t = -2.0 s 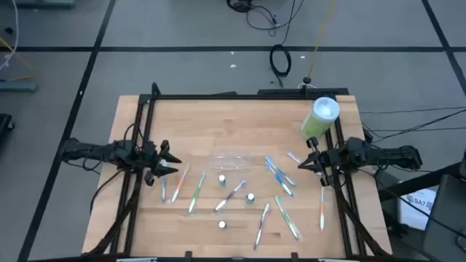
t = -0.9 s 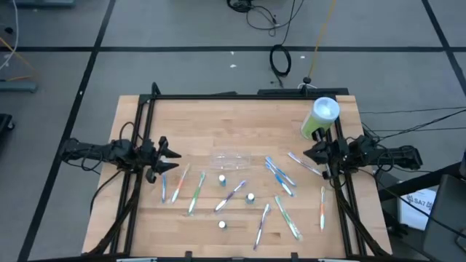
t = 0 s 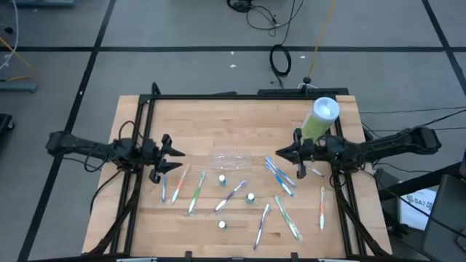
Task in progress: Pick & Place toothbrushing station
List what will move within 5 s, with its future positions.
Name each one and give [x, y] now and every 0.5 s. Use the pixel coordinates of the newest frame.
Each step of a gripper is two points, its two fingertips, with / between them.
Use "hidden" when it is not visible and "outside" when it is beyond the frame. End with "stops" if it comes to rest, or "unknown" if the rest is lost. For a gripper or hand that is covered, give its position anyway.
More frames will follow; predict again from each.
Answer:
blue toothbrush: [164, 181] [164, 181] [164, 181] [164, 181] [164, 180] [164, 177] [169, 170] [193, 150] [211, 145] [220, 145] [222, 147]
robot's left gripper: [186, 156]/[183, 165] [189, 155]/[191, 161] [170, 169]/[176, 173] [161, 171]/[168, 173] [159, 170]/[167, 172] [162, 171]/[167, 172] [172, 164]/[173, 165] [199, 138]/[199, 138] [217, 132]/[218, 133] [223, 137]/[224, 138] [224, 140]/[226, 141]

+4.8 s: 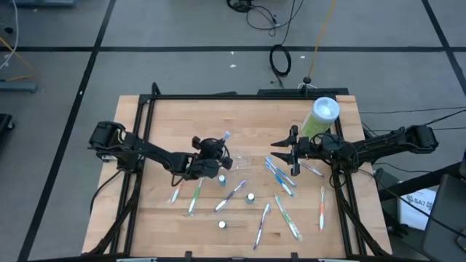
robot's left gripper: [224, 140]/[225, 140] [223, 141]/[226, 144] [215, 142]/[222, 148] [222, 166]/[223, 176] [225, 173]/[225, 185] [224, 171]/[225, 183] [224, 171]/[225, 183] [224, 173]/[225, 185] stops

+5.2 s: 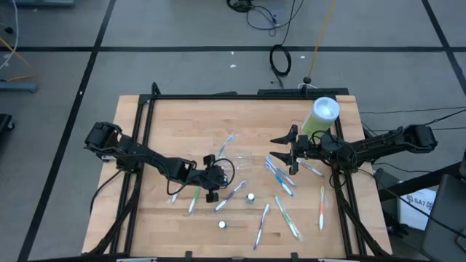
teal toothpaste tube with white cap: [224, 180] [232, 175] [230, 158] [227, 151] stops
robot's left gripper: [226, 176]/[226, 181] [234, 171]/[235, 177] [233, 150]/[236, 155] [227, 147]/[230, 151] [225, 147]/[229, 151] [226, 148]/[229, 152] [226, 149]/[230, 153] [226, 147]/[232, 155] [224, 141]/[231, 149] [210, 140]/[215, 150] [197, 137]/[203, 147]
robot's right gripper: [270, 152]/[270, 142] [270, 152]/[270, 142] [270, 152]/[270, 142] [269, 153]/[270, 143] [270, 152]/[270, 142] [270, 152]/[270, 142] [270, 152]/[270, 142] [270, 152]/[270, 142] [270, 152]/[270, 142] [269, 156]/[269, 146] [260, 164]/[263, 155]

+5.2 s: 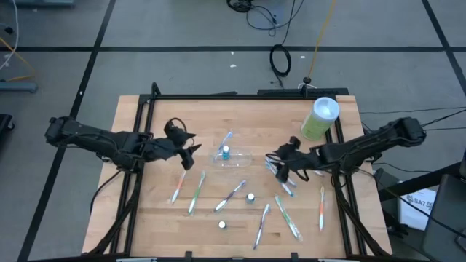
purple and white toothbrush: [306, 164] [306, 164] [306, 164] [305, 164] [293, 161] [275, 147] [254, 144] [238, 143] [238, 141] [238, 144] [238, 146]
robot's right gripper: [271, 162]/[275, 153] [293, 165]/[298, 158] [296, 166]/[301, 161] [293, 163]/[295, 162] [281, 163]/[282, 162] [267, 140]/[267, 139] [246, 141]/[246, 140] [233, 137]/[233, 136] [234, 137]/[234, 136] [234, 140]/[237, 137] [236, 149]/[240, 141]

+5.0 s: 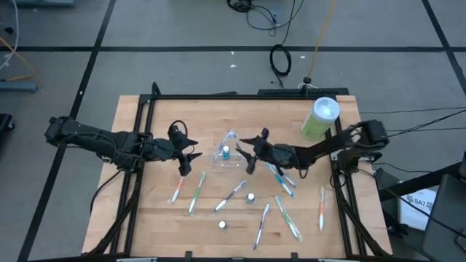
orange and white toothbrush: [181, 183] [181, 183] [181, 183] [181, 183] [181, 183] [180, 182] [180, 179] [179, 177] [197, 156] [214, 142] [221, 143]
robot's left gripper: [198, 143]/[202, 153] [197, 152]/[200, 162] [194, 163]/[199, 171] [180, 166]/[188, 172] [178, 168]/[186, 173] [179, 170]/[186, 175] [180, 170]/[183, 172] [186, 165]/[187, 166] [202, 145]/[203, 146] [220, 135]/[221, 136] [225, 136]/[225, 137]
robot's right gripper: [236, 149]/[240, 141] [261, 162]/[264, 154] [274, 159]/[278, 153] [272, 160]/[276, 154] [272, 160]/[276, 154] [271, 160]/[275, 154] [268, 159]/[272, 153] stops

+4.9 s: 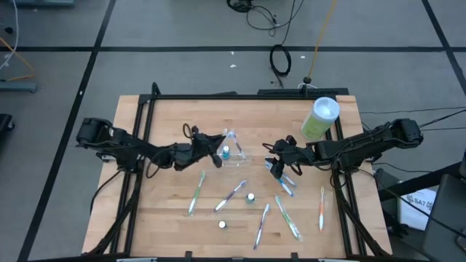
robot's left gripper: [225, 136]/[225, 137] [224, 138]/[225, 139] [223, 138]/[225, 140] [222, 137]/[227, 142] [213, 135]/[220, 142] [207, 140]/[212, 149] [214, 150]/[218, 159] [219, 157]/[222, 166] [207, 160]/[209, 169] [210, 153]/[213, 161] [211, 153]/[213, 162]
robot's right gripper: [266, 159]/[269, 152] [266, 159]/[269, 152] [266, 159]/[269, 152] [266, 159]/[269, 152] [264, 165]/[266, 158] [259, 176]/[258, 168] [255, 190]/[253, 181] [250, 199]/[249, 190] stops

